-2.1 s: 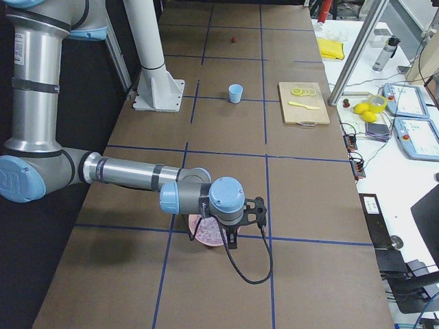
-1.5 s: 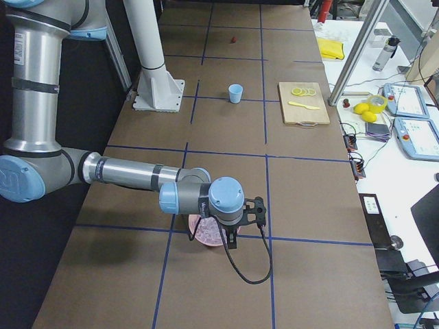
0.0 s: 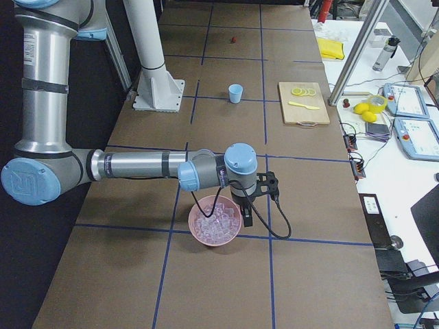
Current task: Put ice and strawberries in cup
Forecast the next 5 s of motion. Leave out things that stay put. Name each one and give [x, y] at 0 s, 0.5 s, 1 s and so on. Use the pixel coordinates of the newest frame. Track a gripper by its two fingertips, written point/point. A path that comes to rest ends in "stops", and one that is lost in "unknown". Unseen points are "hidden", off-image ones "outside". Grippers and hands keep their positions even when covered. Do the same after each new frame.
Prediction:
robot's right gripper: [244, 199]/[248, 222] [229, 204]/[233, 225] [224, 207]/[226, 226] [222, 210]/[224, 228] [222, 213]/[225, 230] [224, 214]/[227, 231] [222, 214]/[225, 230] [221, 214]/[224, 229] [221, 216]/[224, 230] [222, 217]/[224, 229] [224, 220]/[224, 225]

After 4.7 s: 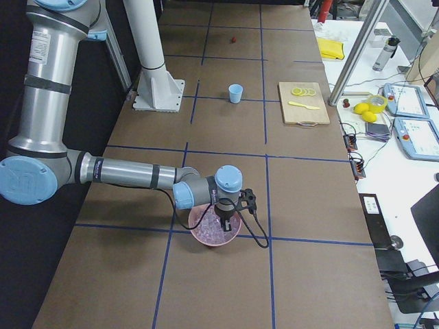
clear ice cube: [227, 231] [231, 218] [238, 197] [251, 159] [256, 125] [247, 103] [241, 95] [235, 86] hidden hidden hidden
robot's right gripper: [222, 220]/[224, 227] [227, 215]/[228, 220] [234, 191]/[235, 196] [254, 149]/[255, 154] [251, 109]/[252, 113] [239, 91]/[239, 94] [233, 82]/[233, 85] [233, 80]/[233, 82] [234, 82]/[234, 85] [233, 80]/[232, 86] [233, 76]/[232, 87]

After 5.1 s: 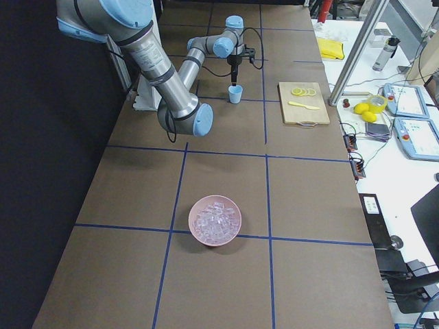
robot's right gripper: [235, 76]/[234, 86] [243, 81]/[243, 93] [243, 94]/[247, 106] [242, 123]/[249, 137] [236, 160]/[246, 176] [224, 189]/[235, 208] [223, 208]/[233, 227] [221, 214]/[229, 231] [219, 217]/[226, 232] [217, 217]/[223, 232] [215, 218]/[221, 232]

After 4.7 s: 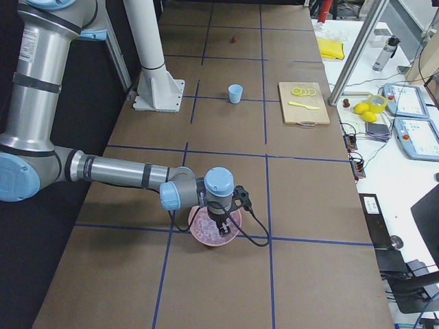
clear ice cube: [218, 235] [218, 235] [218, 235] [218, 235] [218, 235] [218, 235] [218, 235] [225, 210] [232, 182] [240, 156] [248, 132]
robot's right gripper: [216, 218]/[222, 232] [214, 219]/[220, 233] [214, 221]/[219, 233] [213, 222]/[218, 234] [212, 223]/[217, 235] [212, 223]/[217, 234] [214, 225]/[217, 230] [217, 213]/[219, 217] [221, 185]/[223, 189] [246, 145]/[249, 149] [251, 103]/[253, 107]

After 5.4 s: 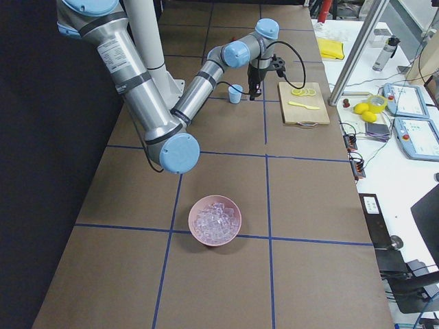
clear ice cube: [250, 98] [245, 94] [240, 89] [237, 87] hidden hidden hidden hidden hidden hidden hidden
robot's right gripper: [248, 86]/[248, 90] [245, 83]/[245, 85] [240, 83]/[240, 86] [238, 84]/[238, 87] [238, 82]/[238, 88] [238, 80]/[239, 88] [242, 76]/[243, 88] [244, 85]/[246, 98] [240, 110]/[246, 124] [237, 144]/[245, 160] [229, 171]/[239, 189]

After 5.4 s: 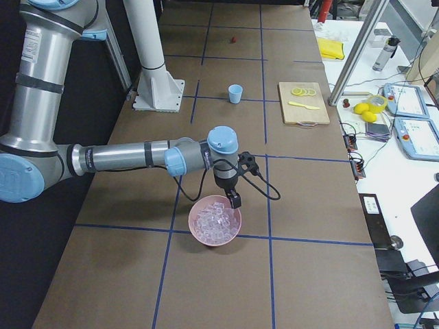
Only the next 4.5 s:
robot's right gripper: [222, 190]/[232, 209] [214, 201]/[222, 221] [212, 203]/[220, 223] [215, 202]/[223, 220] [216, 205]/[223, 221] [215, 206]/[222, 222] [214, 207]/[221, 222] [213, 208]/[220, 224] [212, 209]/[219, 224] [212, 212]/[218, 225]

